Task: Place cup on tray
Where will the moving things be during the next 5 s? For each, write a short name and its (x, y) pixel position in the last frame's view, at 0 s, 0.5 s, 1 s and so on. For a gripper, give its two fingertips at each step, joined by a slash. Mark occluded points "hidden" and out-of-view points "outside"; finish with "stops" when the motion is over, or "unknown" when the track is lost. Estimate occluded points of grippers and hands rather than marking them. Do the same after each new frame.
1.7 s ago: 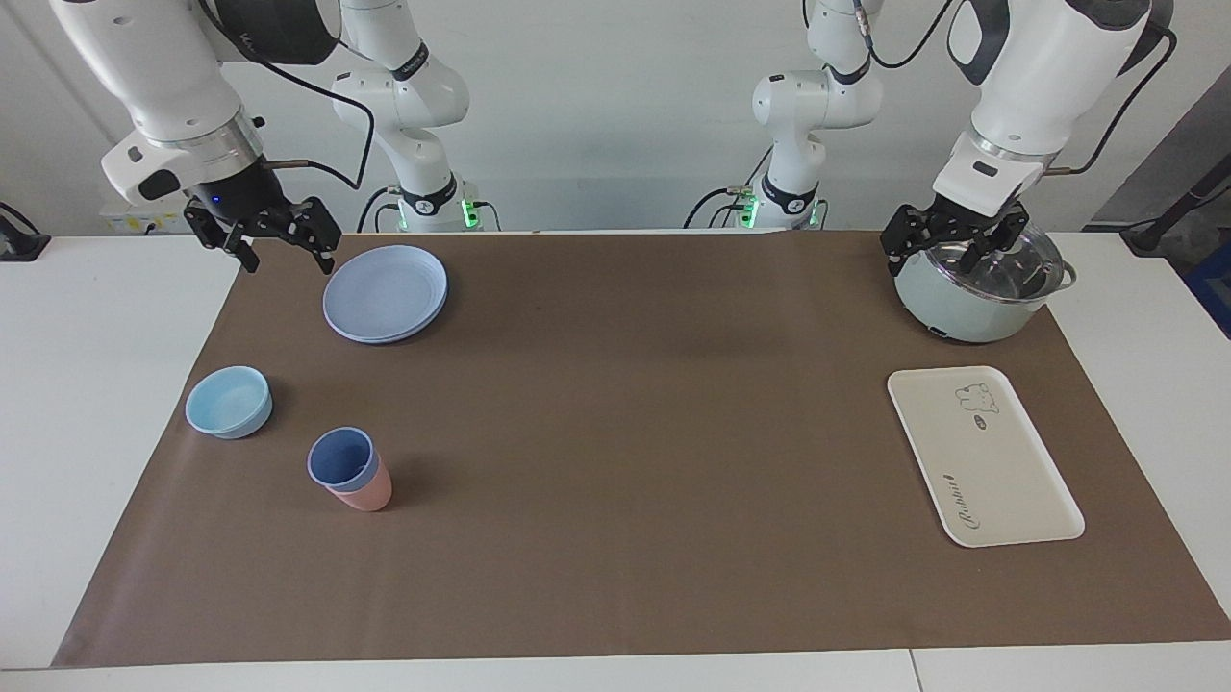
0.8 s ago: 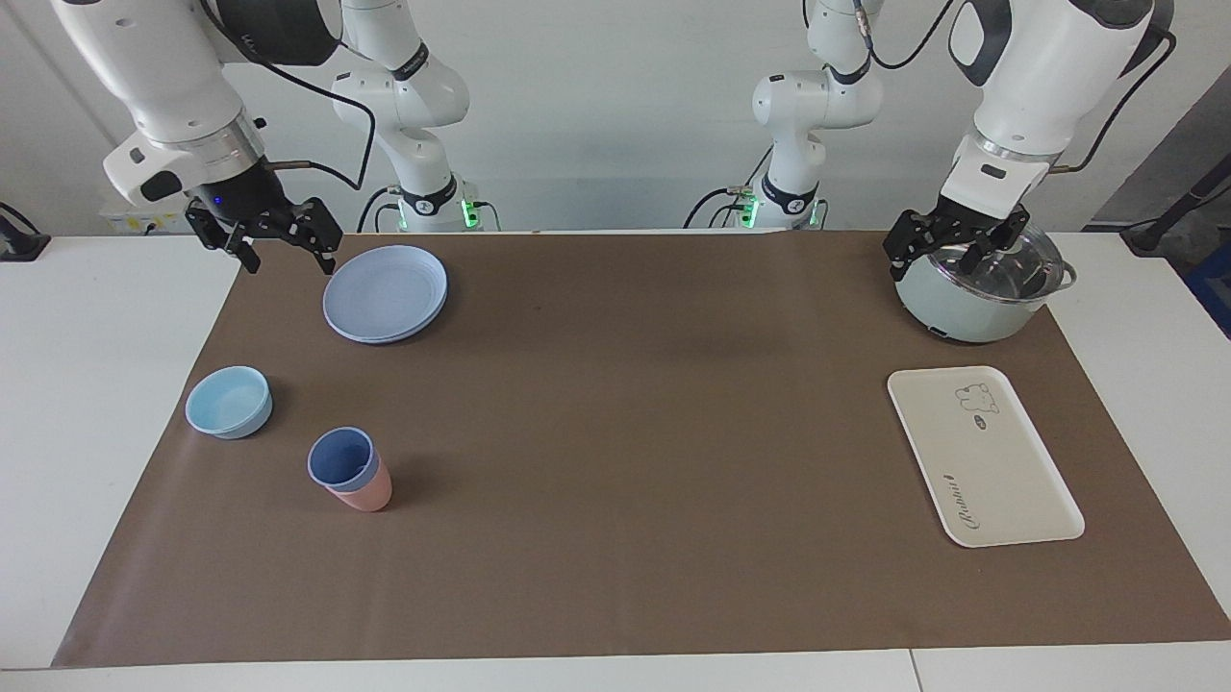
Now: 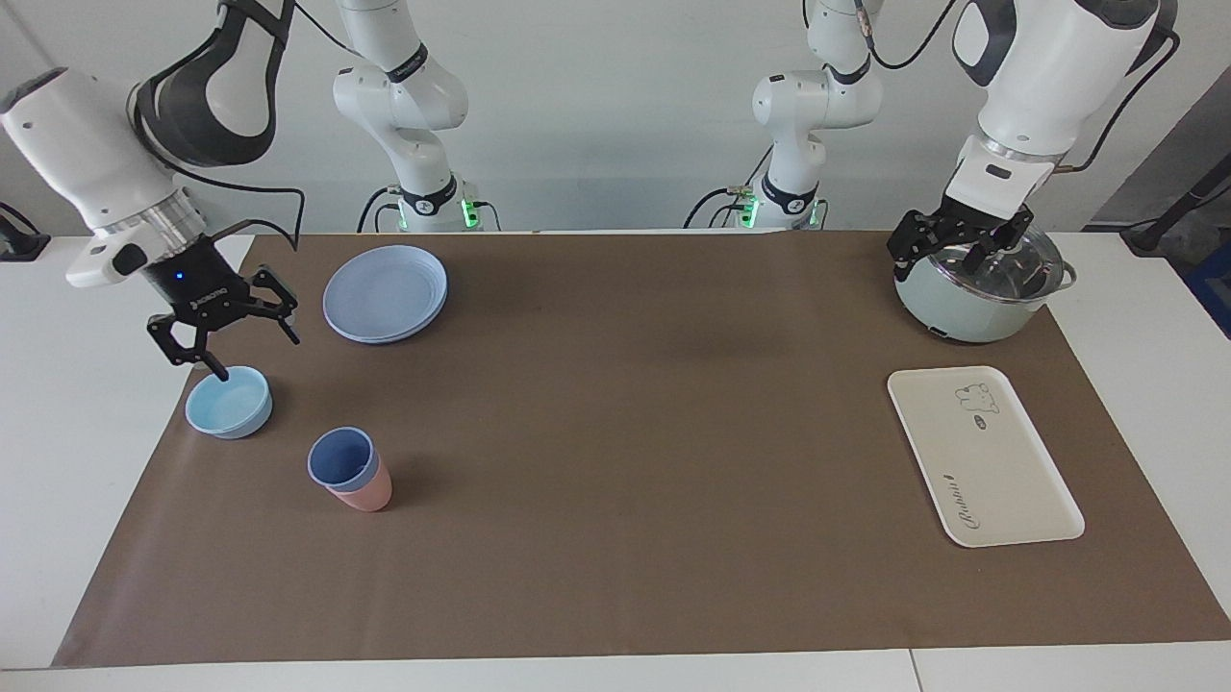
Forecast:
blue cup: (348, 465) (348, 465) (348, 465) (350, 467) (352, 469) (358, 466) (360, 465) (363, 449) (383, 407) (453, 361) (506, 336)
pink cup: (356, 477) (356, 477) (356, 477) (358, 478) (360, 479) (364, 479) (367, 479) (367, 462) (380, 418) (440, 369) (486, 343)
robot's left gripper: (905, 275)/(970, 268) (905, 275)/(970, 268) (905, 275)/(969, 268) (905, 275)/(970, 268) (905, 275)/(970, 268) (905, 275)/(970, 268) (905, 275)/(970, 268) (899, 275)/(964, 269) (843, 269)/(899, 274) (724, 310)/(760, 316) (627, 338)/(651, 340)
robot's right gripper: (224, 370)/(292, 338) (261, 450)/(316, 406) (290, 480)/(340, 434) (312, 491)/(360, 446) (330, 493)/(377, 448) (346, 496)/(393, 450) (352, 496)/(394, 456) (347, 488)/(391, 447) (359, 428)/(405, 386) (439, 383)/(480, 342) (492, 358)/(526, 321)

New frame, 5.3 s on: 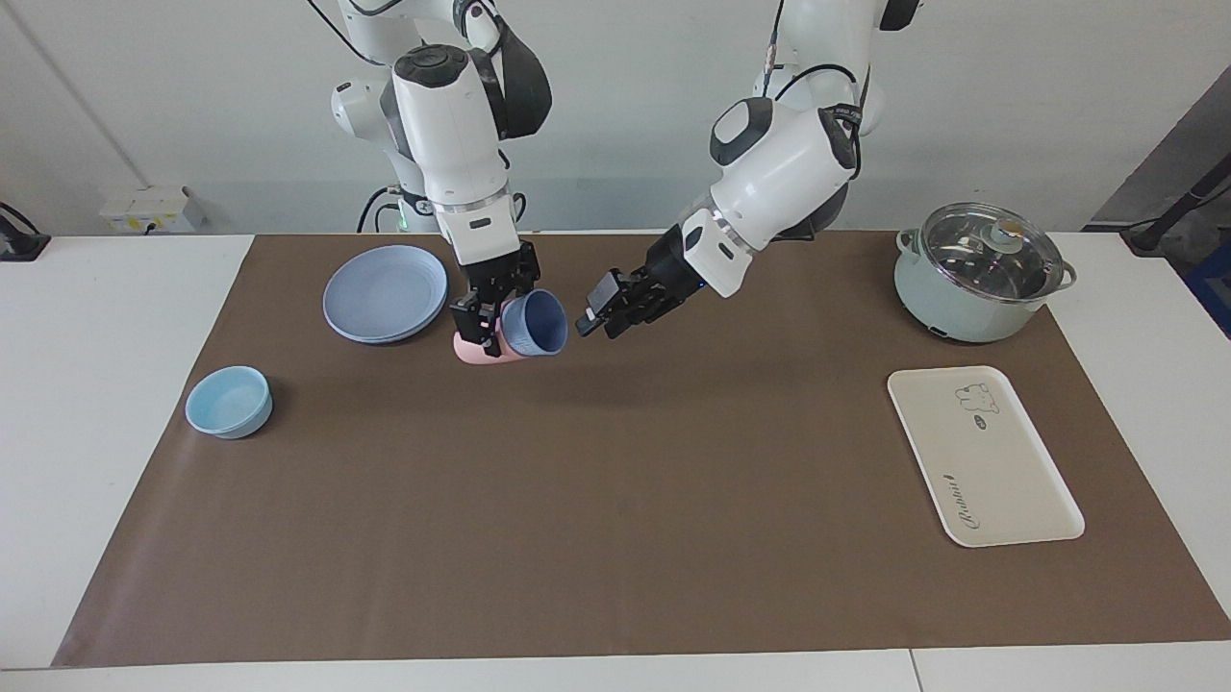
blue cup: (521, 327) (521, 327) (522, 323) (528, 321) (664, 370) (845, 413) (1002, 402) (1005, 412) (1004, 421) stops
pink cup: (498, 334) (498, 334) (502, 336) (499, 335) (502, 334) (479, 353) (396, 433) (357, 486) (361, 499) (354, 482) (358, 477)
robot's left gripper: (583, 330)/(608, 333) (543, 320)/(567, 323) (548, 323)/(552, 323) (558, 322)/(561, 322) (694, 364)/(697, 364) (892, 403)/(894, 402) (1041, 394)/(1044, 393) (1038, 406)/(1041, 406) (1035, 415)/(1038, 415) (1030, 415)/(1062, 412) (1020, 383)/(1076, 381)
robot's right gripper: (495, 355)/(527, 318) (494, 354)/(525, 318) (492, 354)/(524, 317) (492, 353)/(524, 317) (495, 355)/(525, 319) (463, 374)/(503, 339) (375, 458)/(423, 414) (325, 517)/(374, 472) (342, 524)/(386, 481) (338, 501)/(379, 459) (334, 500)/(380, 454)

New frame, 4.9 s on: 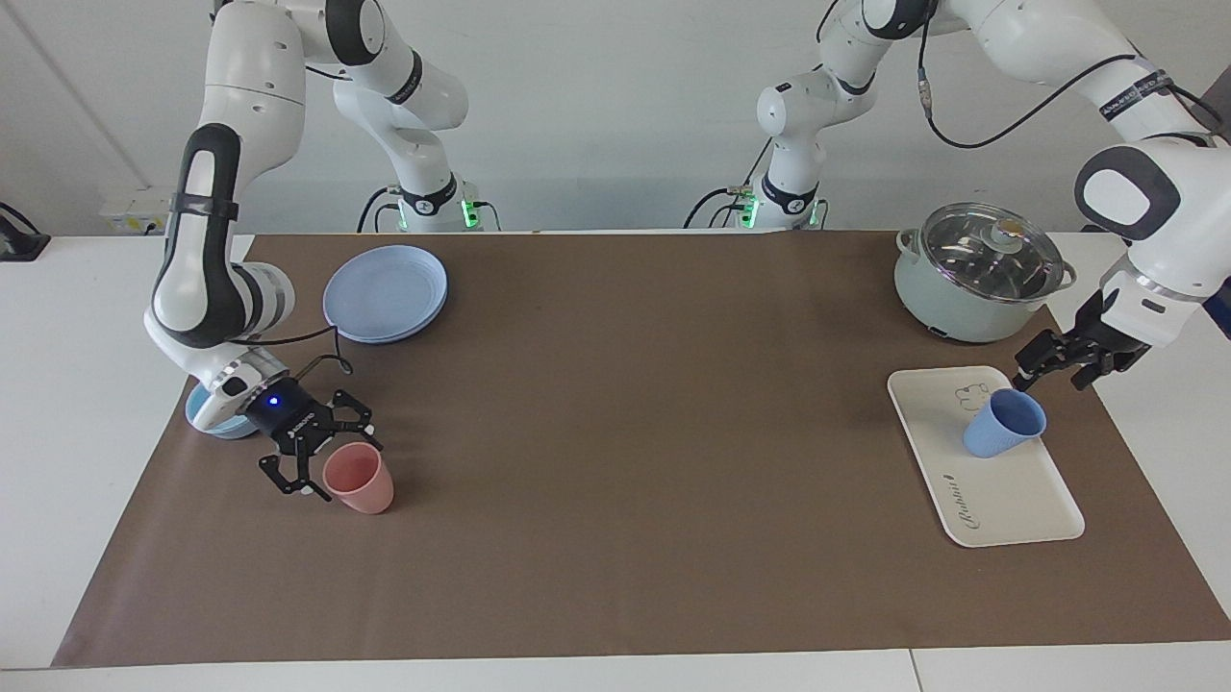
robot's left gripper: (1026, 386)/(1081, 385) (967, 347)/(1032, 344) (909, 280)/(978, 276) (892, 272)/(958, 268) (900, 263)/(965, 259) (900, 254)/(964, 252) stops
robot's right gripper: (336, 499)/(380, 456) (326, 497)/(376, 449) (305, 478)/(359, 429) (292, 429)/(350, 381) (281, 377)/(350, 347) (300, 318)/(372, 309) (274, 262)/(347, 260) (257, 258)/(329, 259) (258, 242)/(329, 244) (258, 243)/(330, 245) (247, 242)/(319, 246)

